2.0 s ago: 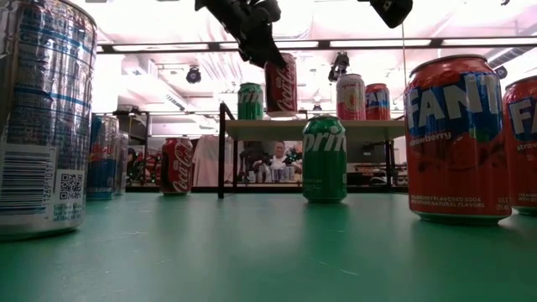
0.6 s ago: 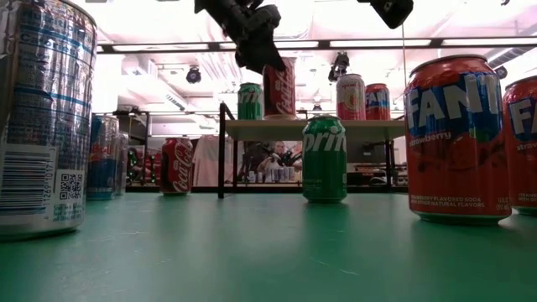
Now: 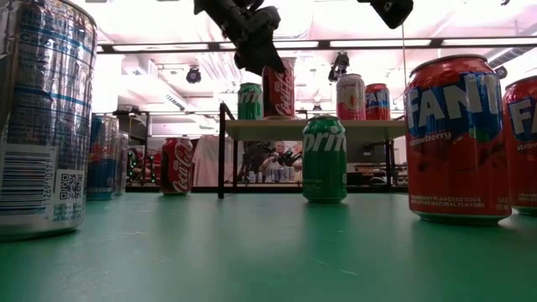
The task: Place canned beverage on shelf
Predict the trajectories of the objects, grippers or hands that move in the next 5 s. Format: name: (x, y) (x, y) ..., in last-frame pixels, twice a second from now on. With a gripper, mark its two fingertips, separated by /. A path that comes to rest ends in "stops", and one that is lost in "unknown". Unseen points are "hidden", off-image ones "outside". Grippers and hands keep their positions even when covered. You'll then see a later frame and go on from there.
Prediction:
robot's left gripper: (276, 79)/(281, 70) (278, 78)/(283, 69) (277, 73)/(283, 62) (265, 42)/(268, 28) (244, 33)/(244, 23) (226, 30)/(224, 25) (210, 20)/(209, 18) (212, 22)/(211, 19) (217, 25)/(215, 22) stops
robot's right gripper: outside outside outside (332, 10)/(332, 10) (311, 58)/(311, 58) (284, 61)/(284, 61) (285, 66)/(285, 66) (284, 69)/(284, 69) (284, 69)/(284, 69) (281, 65)/(281, 65) (273, 76)/(274, 77)

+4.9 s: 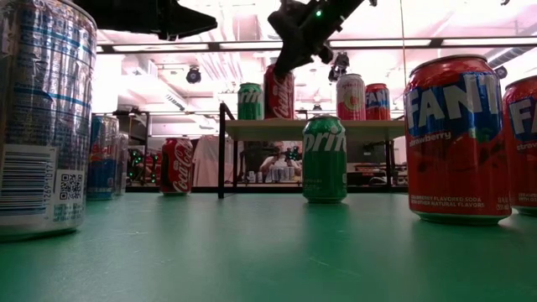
robot's left gripper: (217, 25)/(215, 22) (217, 26)/(215, 23) (217, 25)/(215, 23) (217, 25)/(215, 23) (216, 26)/(215, 24) (216, 27)/(215, 25) (216, 35)/(214, 30) (215, 45)/(213, 39) stops
robot's right gripper: (274, 74)/(274, 74) (276, 73)/(276, 73) (284, 83)/(284, 83) (277, 84)/(277, 84) (279, 85)/(279, 85) (274, 85)/(274, 85) (274, 85)/(274, 85) (283, 91)/(283, 91) (285, 94)/(285, 94) (281, 100)/(281, 100) (277, 94)/(277, 94)

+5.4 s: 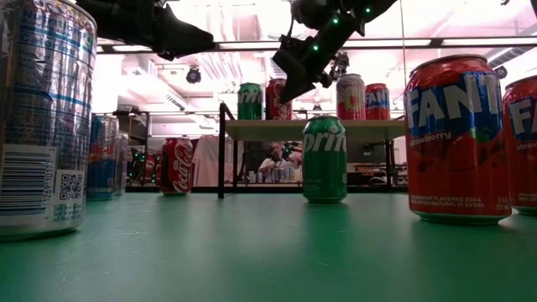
robot's left gripper: (215, 45)/(213, 39) (215, 45)/(213, 39) (215, 45)/(213, 39) (215, 45)/(213, 39) (215, 44)/(213, 37) (216, 19)/(211, 2) (214, 14)/outside (196, 29)/(199, 2) (130, 67)/(138, 56) (108, 92)/(121, 87) (103, 99)/(120, 97)
robot's right gripper: (282, 102)/(283, 102) (281, 98)/(281, 98) (284, 102)/(285, 102) (279, 97)/(279, 97) (280, 98)/(280, 98) (298, 56)/(299, 56) (325, 9)/(325, 9) (343, 23)/(343, 23) stops

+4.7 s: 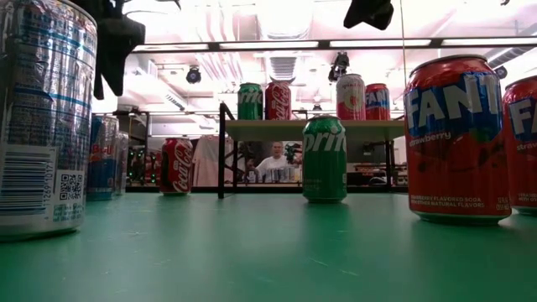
blue and silver Red Bull can: (101, 158) (101, 158) (101, 158) (102, 158) (128, 120) (163, 72) (186, 46) (195, 45) (206, 44) (221, 41) (254, 40)
robot's left gripper: (102, 99)/(118, 95) (97, 107)/(114, 107) (95, 123)/(113, 126) (93, 137)/(109, 141) (120, 109)/(132, 108) (159, 48)/(168, 37) (179, 38)/(187, 23) (183, 37)/(191, 21) (195, 28)/(203, 12) (197, 27)/(206, 6) outside
robot's right gripper: (346, 25)/(346, 25) (346, 25)/(346, 25) (346, 25)/(346, 25) (346, 25)/(346, 26) (350, 27)/(350, 28) (314, 26)/(314, 26) (248, 36)/(249, 39) (213, 42)/(225, 54) (197, 34)/(212, 47) (205, 49)/(214, 56) (251, 52)/(259, 56)

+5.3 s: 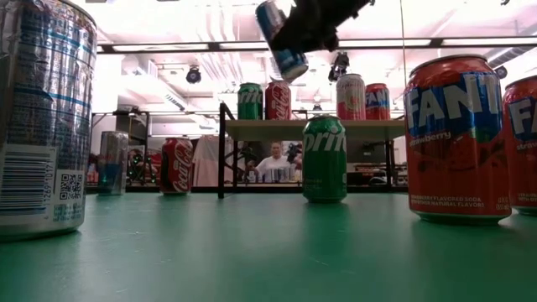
blue and silver Red Bull can: (281, 40) (295, 59) (299, 84) (301, 85) (303, 86) (304, 86) (304, 86) (306, 87) stops
robot's left gripper: outside outside (238, 8)/outside (237, 10)/(239, 4) (237, 11)/(239, 5) (237, 12)/(239, 5) (237, 12)/(239, 6) (236, 19)/(237, 13) (232, 34)/(227, 32) (211, 15)/(207, 13) (197, 9)/(193, 7)
robot's right gripper: (272, 49)/(281, 55) (284, 67)/(295, 73) (285, 94)/(299, 97) (287, 98)/(303, 101) (288, 98)/(305, 101) (285, 88)/(303, 92) (288, 78)/(306, 81) (305, 39)/(322, 46) (305, 17)/(311, 24) (302, 46)/(302, 46) (306, 64)/(306, 64)

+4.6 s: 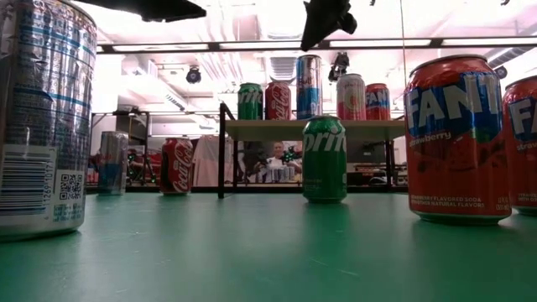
blue and silver Red Bull can: (309, 88) (309, 89) (311, 91) (311, 91) (311, 91) (308, 92) (307, 93) (305, 95) stops
robot's right gripper: (304, 51)/(304, 51) (308, 67)/(308, 67) (316, 74)/(316, 74) (324, 73)/(324, 73) (323, 77)/(324, 77) (317, 76)/(317, 76) (315, 81)/(315, 81) (311, 80)/(311, 80) (307, 82)/(307, 82) stops

